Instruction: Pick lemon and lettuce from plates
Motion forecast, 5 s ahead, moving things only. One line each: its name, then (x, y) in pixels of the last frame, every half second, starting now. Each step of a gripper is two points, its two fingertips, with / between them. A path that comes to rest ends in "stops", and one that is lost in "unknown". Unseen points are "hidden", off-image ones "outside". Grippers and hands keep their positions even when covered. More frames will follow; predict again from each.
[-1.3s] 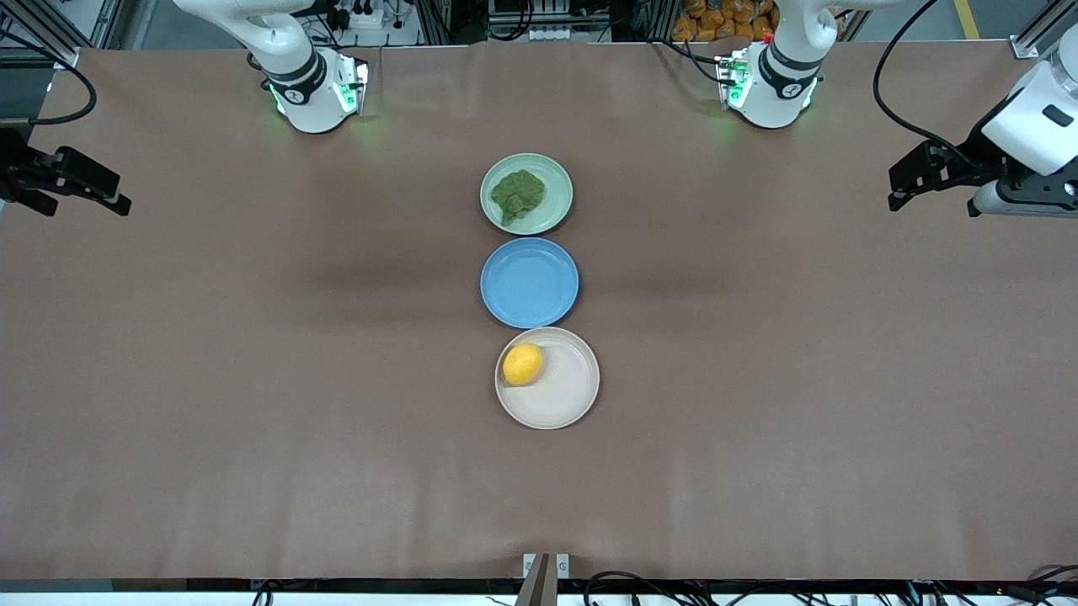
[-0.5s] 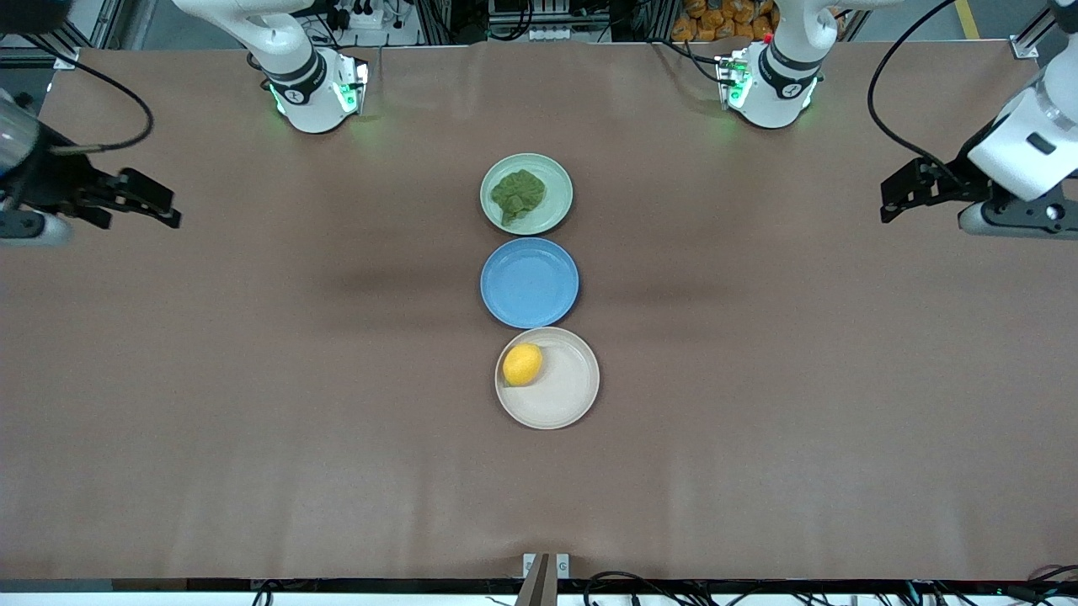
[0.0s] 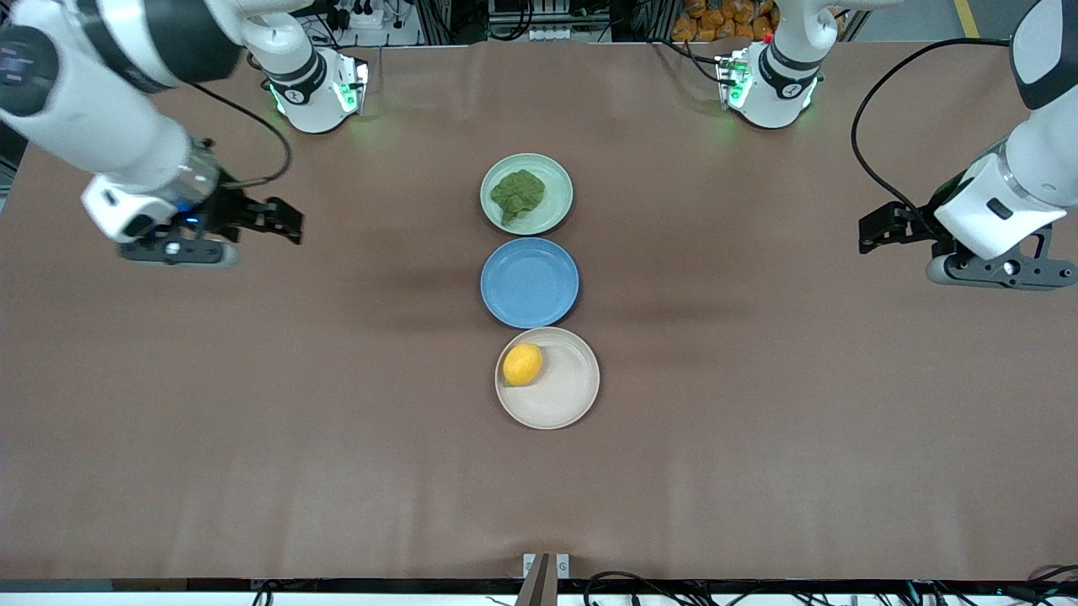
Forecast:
green lettuce leaf: (517, 195) (517, 195) (517, 195) (517, 195) (517, 195) (520, 190) (466, 190) (338, 235) (243, 298) (231, 338) (243, 352)
robot's left gripper: (863, 248)/(930, 253) (845, 261)/(908, 266) (831, 271)/(892, 276) (809, 285)/(868, 291) (723, 323)/(777, 328) (606, 357)/(655, 353) (551, 374)/(597, 369) (513, 363)/(557, 360) (507, 361)/(549, 357) (510, 367)/(538, 362) (523, 375)/(552, 369)
robot's right gripper: (240, 236)/(298, 238) (388, 220)/(438, 225) (485, 205)/(523, 214) (500, 201)/(536, 211) (506, 203)/(533, 212) (519, 209)/(520, 210) (469, 203)/(471, 204) (324, 256)/(326, 257) (205, 326)/(207, 326) (219, 362)/(221, 362) (231, 370)/(239, 372)

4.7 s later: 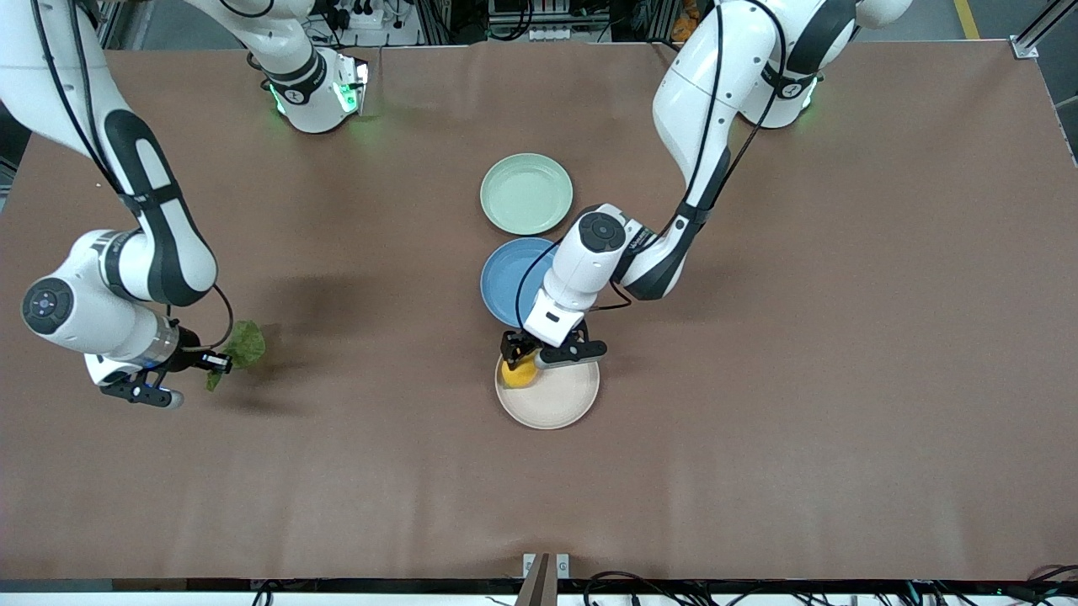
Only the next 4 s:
yellow lemon: (520, 367) (550, 364) (635, 326) (713, 317) (738, 330) (760, 345) (770, 348) stops
robot's left gripper: (510, 367)/(538, 363) (537, 367)/(567, 360) (625, 334)/(658, 326) (699, 323)/(732, 319) (760, 335)/(793, 334) (753, 348)/(798, 348) (783, 361)/(833, 360) (828, 314)/(887, 312) (874, 263)/(936, 259)
robot's right gripper: (225, 367)/(227, 368) (220, 372)/(238, 377) (159, 348)/(204, 358) (146, 319)/(197, 327) (132, 297)/(186, 303) (112, 261)/(172, 266) (83, 227)/(148, 231) (64, 215)/(131, 220) (60, 212)/(126, 217)

